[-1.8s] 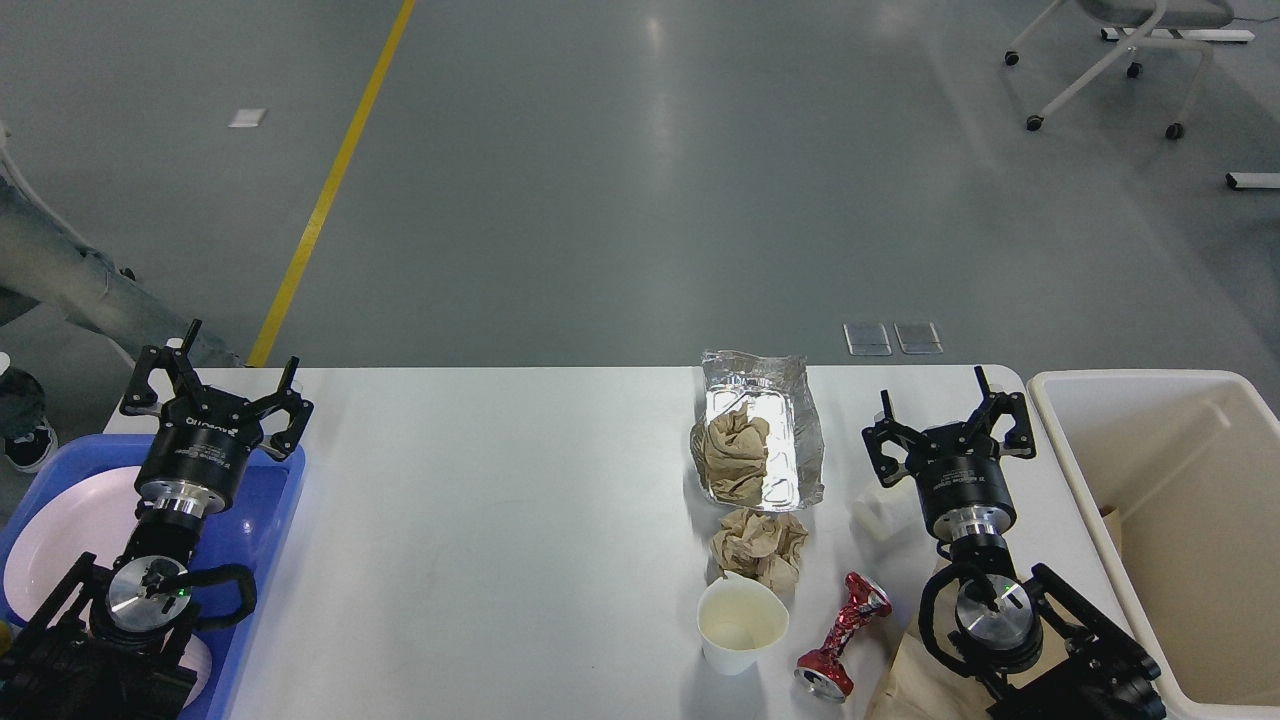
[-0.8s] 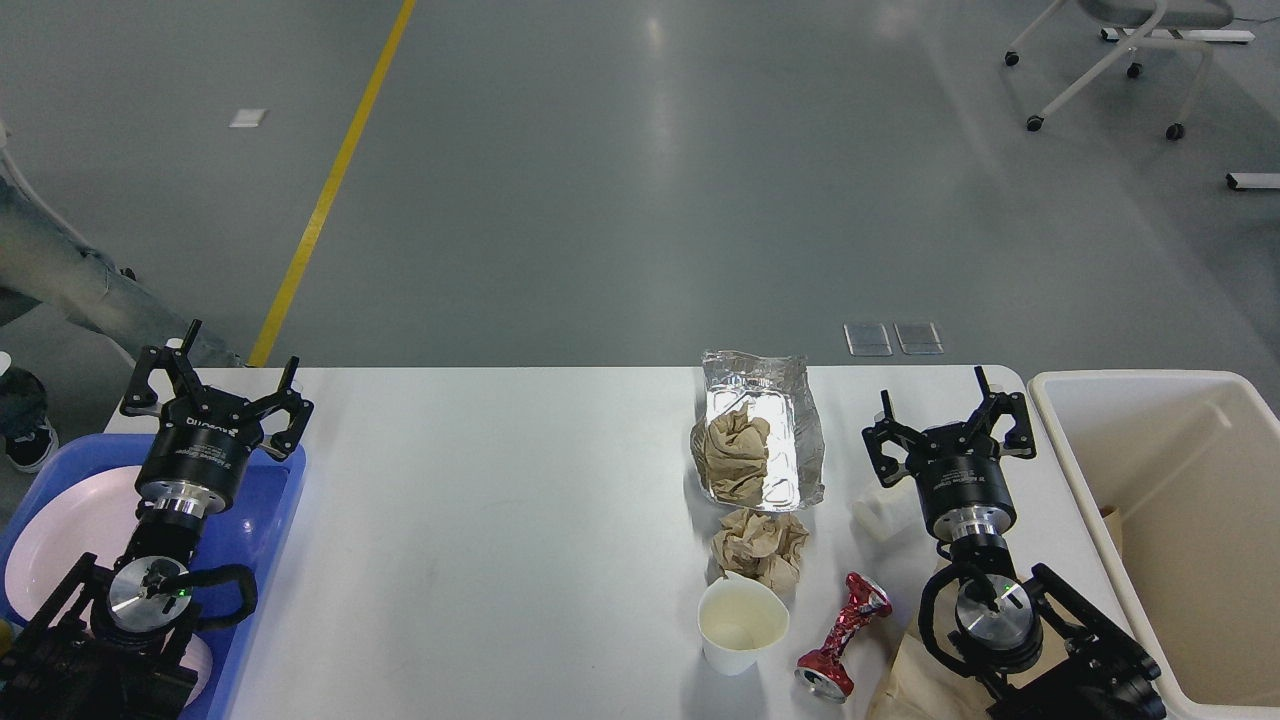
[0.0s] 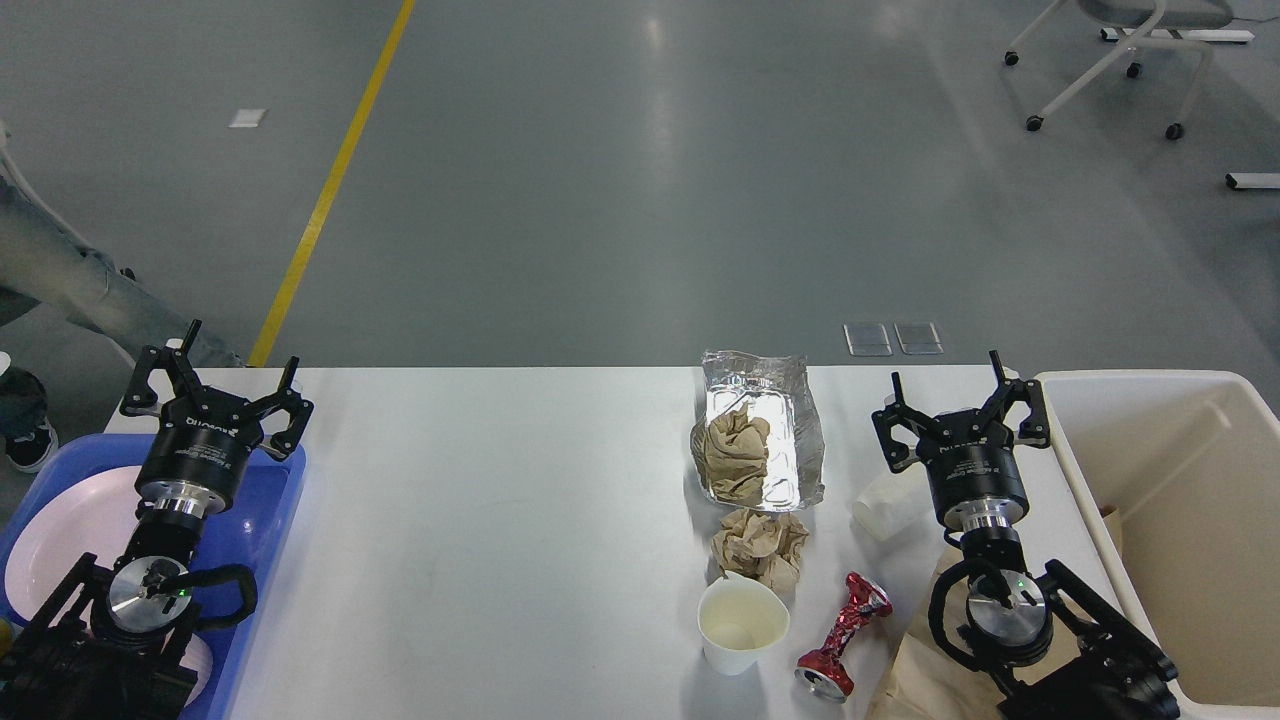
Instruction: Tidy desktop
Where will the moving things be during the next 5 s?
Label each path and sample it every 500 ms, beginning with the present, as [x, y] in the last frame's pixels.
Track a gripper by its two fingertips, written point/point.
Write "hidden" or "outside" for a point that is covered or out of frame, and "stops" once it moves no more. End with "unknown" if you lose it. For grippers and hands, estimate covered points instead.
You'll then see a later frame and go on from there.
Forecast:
robot's right gripper: [986, 349]/[899, 369] [983, 357]/[897, 380] [1035, 307]/[942, 336] [996, 184]/[932, 255] [970, 166]/[964, 244] [887, 291]/[967, 316] [948, 407]/[1074, 410] [978, 422]/[1106, 436] [1040, 539]/[1151, 578] [1032, 643]/[1130, 690] [1034, 703]/[1034, 703]

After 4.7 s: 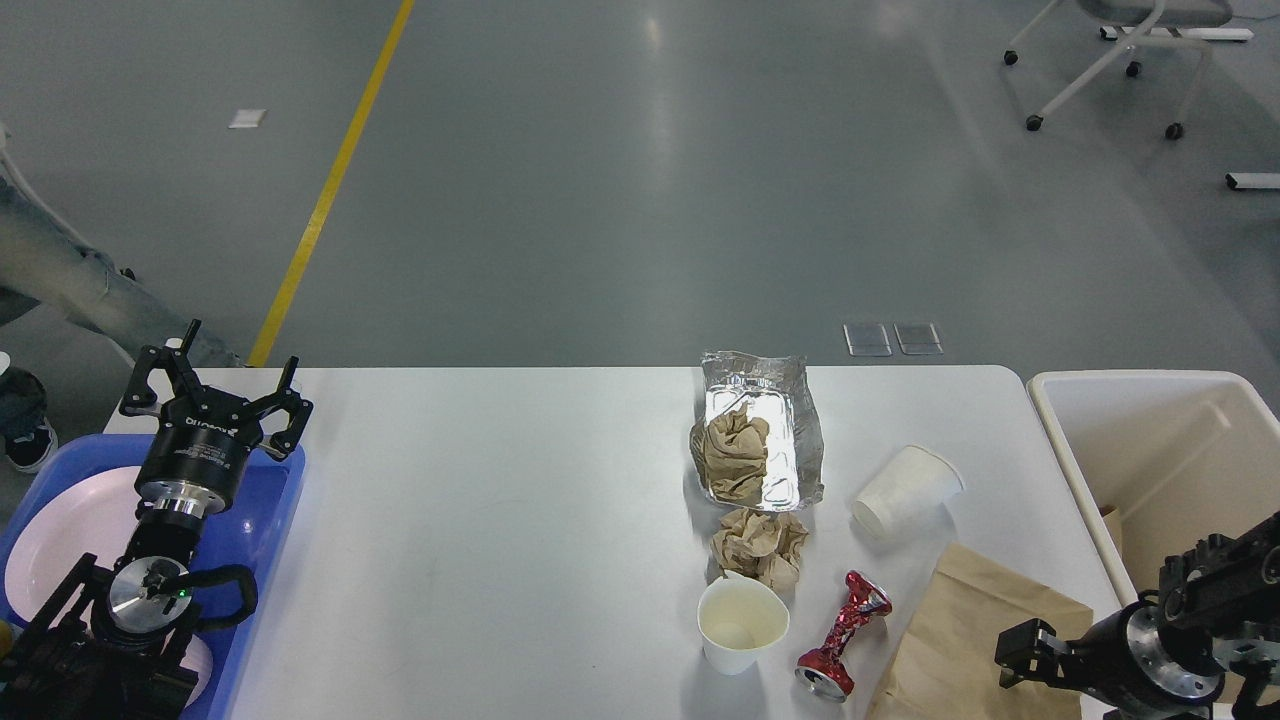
brown paper bag: [984, 646] [996, 653] [1000, 654] [1029, 612] [1100, 522] [1165, 474] [1231, 429] [1239, 521] [1231, 571] [1220, 577] [1200, 618]
robot's right gripper: [1008, 677]/outside [1038, 703]/[1038, 703] [1038, 694]/[1038, 694] [1061, 629]/[1061, 629] [1141, 474]/[1141, 474] [1225, 416]/[1225, 416] outside outside [1265, 609]/[1265, 609] [1211, 580]/[1277, 632] [1199, 561]/[1278, 623]

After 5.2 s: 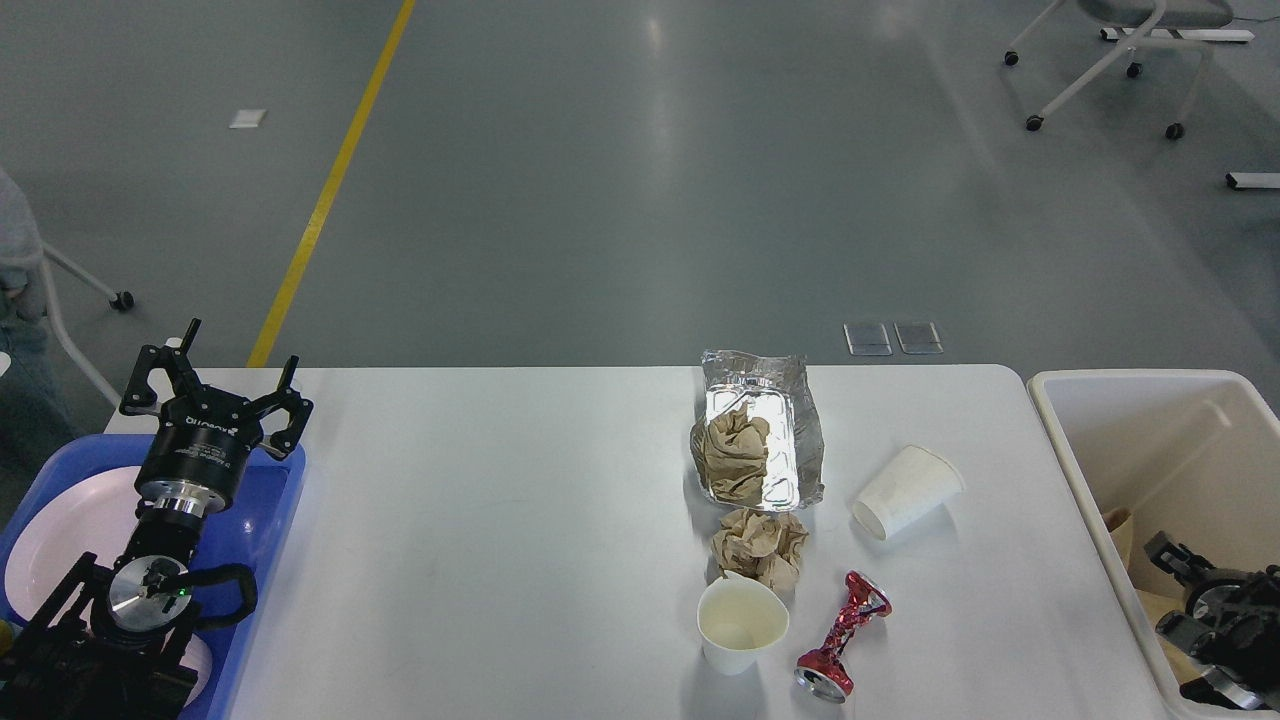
white paper cup: [906, 492] [906, 492] [906, 492] [906, 492] [906, 492] [906, 492] [906, 492] [904, 486] [904, 483] [909, 481] [934, 482]
robot's right gripper: [1188, 542]/[1267, 600] [1117, 438]/[1214, 467] [1045, 380]/[1163, 388] [970, 379]/[1102, 380] [958, 374]/[1078, 380] [941, 375]/[1031, 414] [890, 435]/[959, 480] [862, 465]/[923, 511] [859, 464]/[905, 511] [885, 484]/[888, 489] [913, 479]/[913, 479]

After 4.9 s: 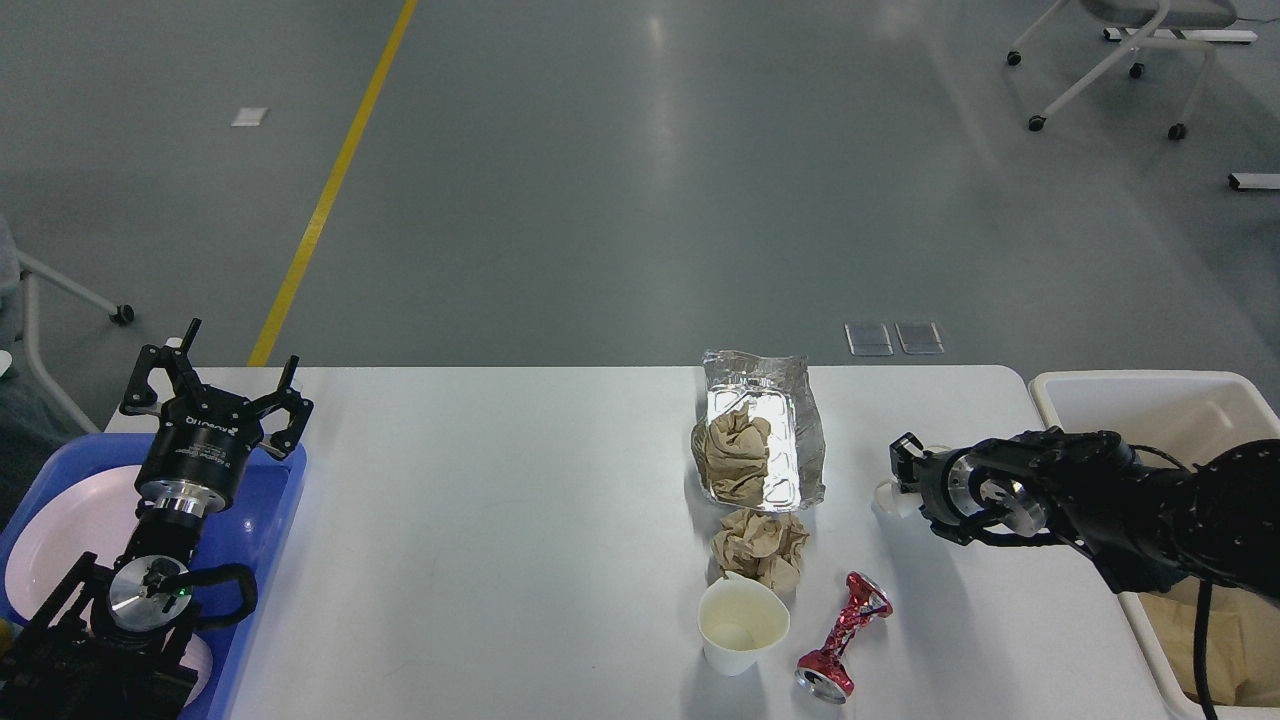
white paper cup: [924, 486] [994, 458] [1019, 422] [1095, 431] [1217, 457] [1254, 558] [1238, 610] hidden hidden hidden hidden
robot's right gripper: [905, 485]/[905, 485] [978, 473]/[978, 473] [1002, 446]/[1002, 446] [1034, 445]/[1034, 445] [1204, 472]/[1204, 472] [1246, 569]/[1246, 569] [1224, 615]/[1234, 622] [1197, 569]/outside [1165, 500]/[1252, 546] [1056, 380]/[1159, 392] [1002, 289]/[1130, 287]

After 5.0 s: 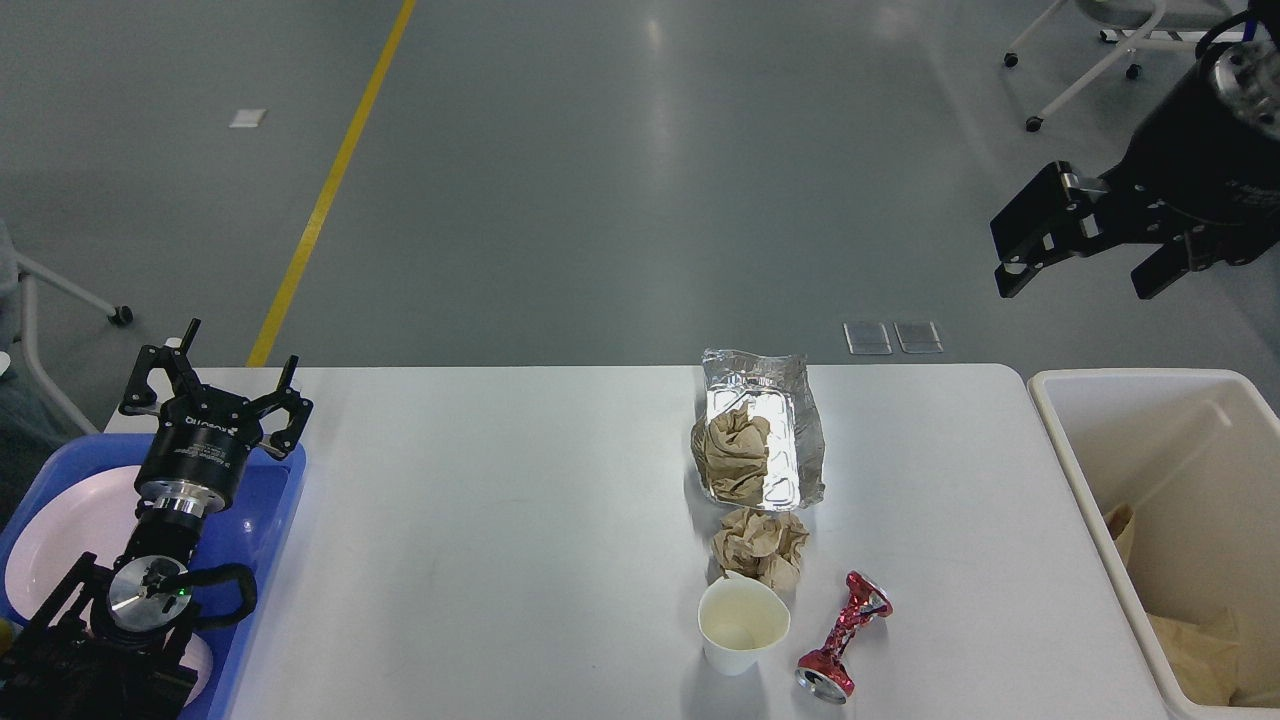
white paper cup: [742, 624] [742, 624] [742, 624] [742, 624] [742, 624] [742, 624] [737, 624] [732, 613] [746, 583] [806, 483] [911, 423]
robot's right gripper: [1001, 292]/[1129, 289] [969, 335]/[1100, 324] [841, 377]/[961, 380] [751, 521]/[852, 520] [711, 583]/[801, 585] [714, 598]/[798, 599] [748, 615]/[771, 616] [761, 625]/[761, 625] [772, 599]/[772, 599] [840, 487]/[840, 487] [968, 429]/[968, 429]

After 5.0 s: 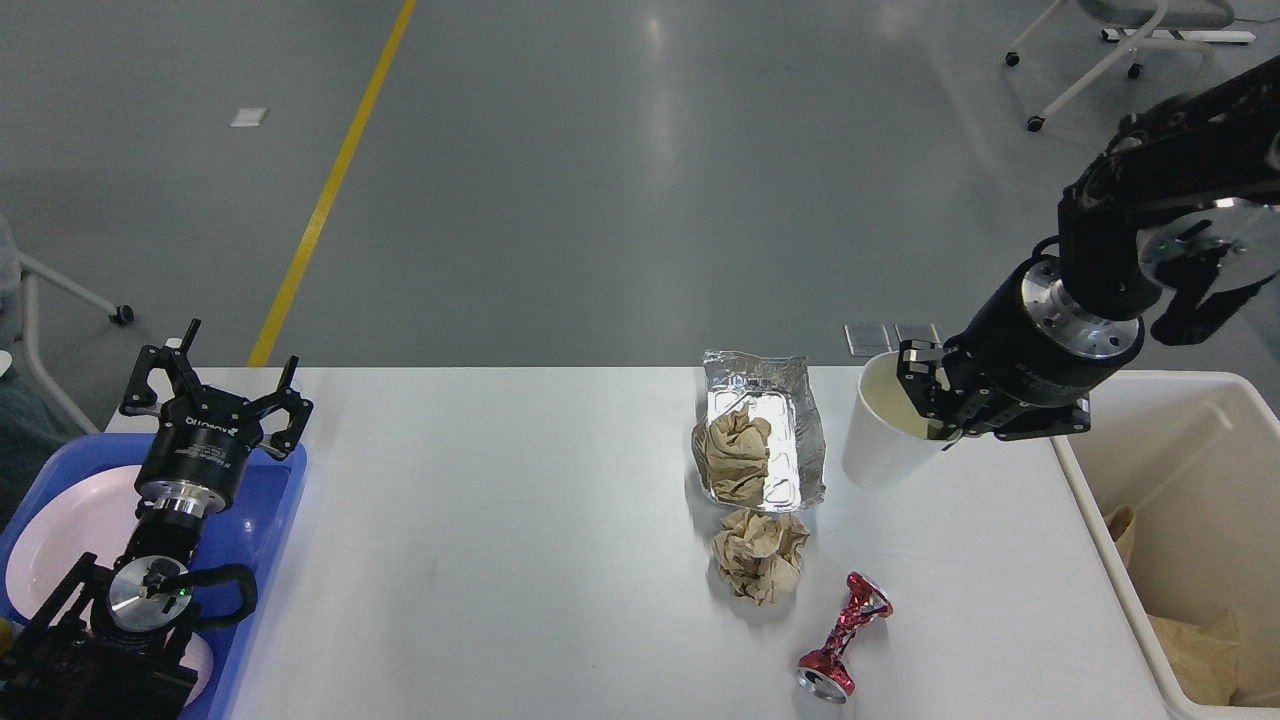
white paper cup: [892, 420] [1213, 464] [1234, 543] [1185, 609] [1160, 576] [1146, 586] stops
robot's right gripper: [951, 430]/[951, 430] [1254, 476]/[1254, 476] [1267, 564]/[1267, 564] [1193, 612]/[1252, 649] [1195, 569]/[1278, 626] [1021, 423]/[1089, 481] [868, 241]/[950, 289] [816, 406]/[925, 426] [830, 394]/[953, 408] [793, 369]/[897, 389] [748, 389]/[828, 395]

